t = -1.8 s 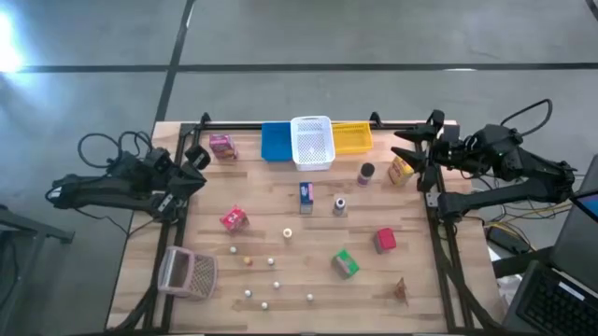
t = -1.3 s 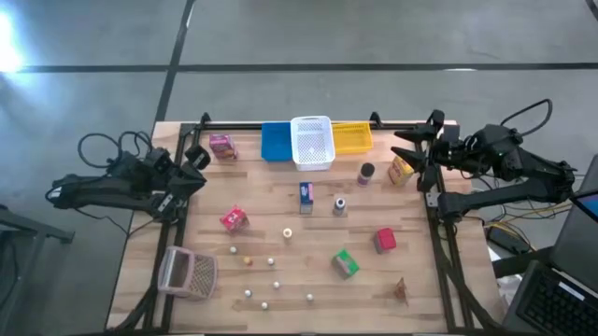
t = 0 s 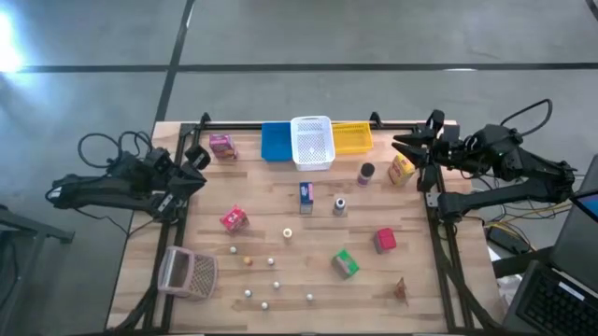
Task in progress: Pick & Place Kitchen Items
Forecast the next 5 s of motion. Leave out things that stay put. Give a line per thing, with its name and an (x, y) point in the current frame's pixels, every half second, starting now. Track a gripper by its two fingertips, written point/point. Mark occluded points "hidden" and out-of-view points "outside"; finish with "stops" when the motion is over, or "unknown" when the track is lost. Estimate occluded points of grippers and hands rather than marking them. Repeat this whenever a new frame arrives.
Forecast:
robot's right gripper: (393, 143)/(394, 139) (393, 142)/(394, 140) (395, 138)/(396, 133) (379, 161)/(382, 158) (402, 162)/(412, 156) (403, 159)/(415, 152) (399, 160)/(414, 152) (399, 168)/(412, 160) (395, 172)/(409, 164) (393, 173)/(404, 167) (393, 173)/(401, 168)

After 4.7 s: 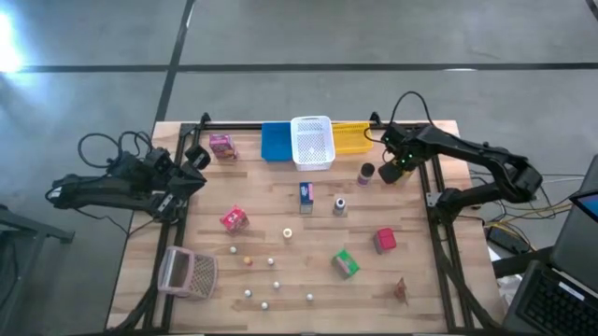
yellow carton: (401, 169) (401, 169) (400, 166) (398, 162) (392, 156) (368, 136) (333, 126) (322, 123) (327, 122) (326, 124) (326, 129)
robot's right gripper: (393, 174)/(402, 168) (394, 172)/(401, 167) (395, 172)/(402, 167) (389, 167)/(396, 163) (386, 157)/(392, 153) (364, 136)/(370, 132) (328, 125)/(335, 122) (315, 125)/(322, 123) (324, 122)/(331, 121) (324, 126)/(331, 125) (321, 132)/(328, 130)

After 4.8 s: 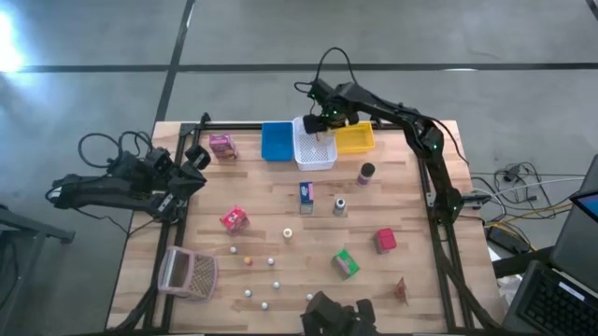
robot's right gripper: (321, 130)/(329, 128) (321, 133)/(329, 131) (320, 132)/(329, 130) (320, 129)/(330, 127) (329, 122)/(339, 117) (331, 144)/(340, 135) (352, 200)/(361, 187) (352, 242)/(360, 229) (348, 253)/(358, 237) (344, 264)/(357, 245) (341, 267)/(354, 250)

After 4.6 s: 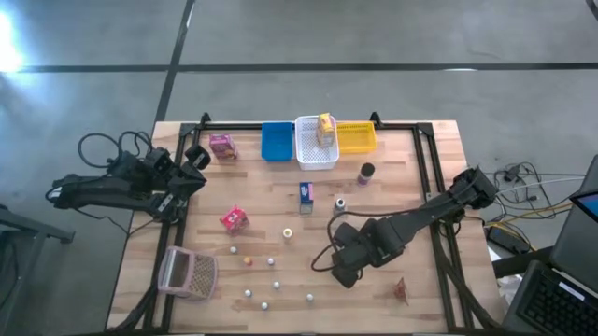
green box: hidden hidden hidden hidden hidden hidden hidden hidden hidden (317, 171) (326, 150)
robot's right gripper: (344, 265)/(357, 246) (340, 269)/(352, 252) (341, 271)/(352, 254) (338, 273)/(348, 258) (338, 270)/(347, 257) (340, 269)/(346, 259) (338, 271)/(342, 263) (327, 263)/(331, 255) (312, 222)/(317, 214) (310, 169)/(317, 163) (322, 143)/(330, 140)

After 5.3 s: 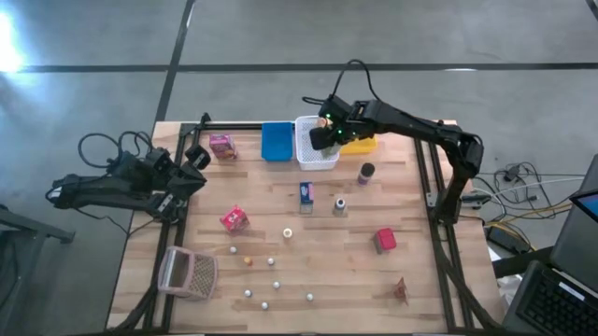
robot's right gripper: (325, 140)/(334, 138) (327, 138)/(336, 137) (328, 141)/(337, 140) (327, 144)/(335, 143) (327, 146)/(334, 146) (326, 147)/(335, 146) (325, 142)/(335, 140) (334, 127)/(344, 122) (357, 128)/(362, 125) (389, 141)/(389, 141) (390, 149)/(390, 149)

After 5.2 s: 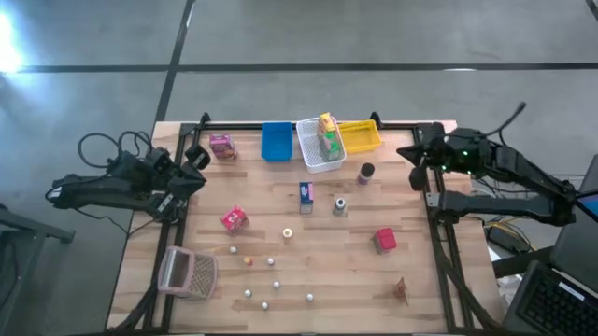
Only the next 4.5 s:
robot's left gripper: (224, 185)/(222, 187) (224, 184)/(222, 187) (224, 183)/(222, 186) (223, 182)/(221, 185) (246, 185)/(242, 195) (253, 180)/(248, 194) (277, 186)/(274, 200) (284, 187)/(282, 201) (284, 187)/(281, 201) (280, 186)/(279, 200)
robot's right gripper: (398, 151)/(398, 151) (414, 156)/(414, 156) stops

